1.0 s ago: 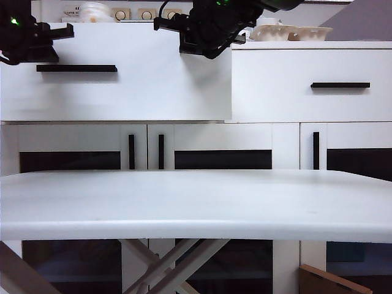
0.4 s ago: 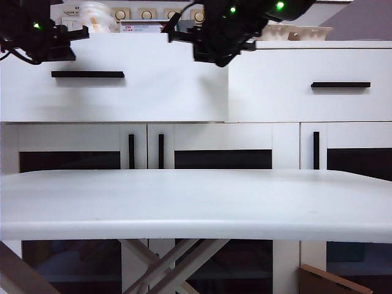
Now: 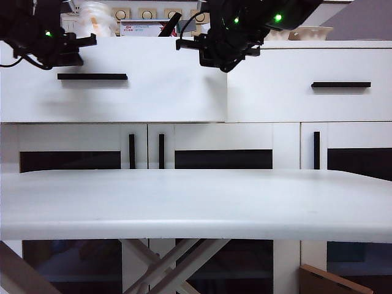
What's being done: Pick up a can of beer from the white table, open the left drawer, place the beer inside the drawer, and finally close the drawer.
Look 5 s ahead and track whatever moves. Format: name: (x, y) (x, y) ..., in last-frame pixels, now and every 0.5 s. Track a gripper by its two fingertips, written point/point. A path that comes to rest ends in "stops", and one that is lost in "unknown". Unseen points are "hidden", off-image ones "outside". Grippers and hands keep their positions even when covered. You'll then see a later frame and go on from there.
white drawer with black handle: (105, 80) (108, 82) (110, 84) (111, 86) stops
left gripper: (74, 58)/(80, 59) (81, 60)/(87, 61) (86, 60)/(92, 62) (90, 60)/(95, 61) (90, 60)/(95, 61) outside outside outside outside outside outside
right gripper: (204, 57)/(210, 58) (205, 61)/(211, 62) (207, 61)/(213, 62) (214, 40)/(220, 41) (219, 20)/(225, 20) outside outside outside (367, 25)/(372, 30) stops

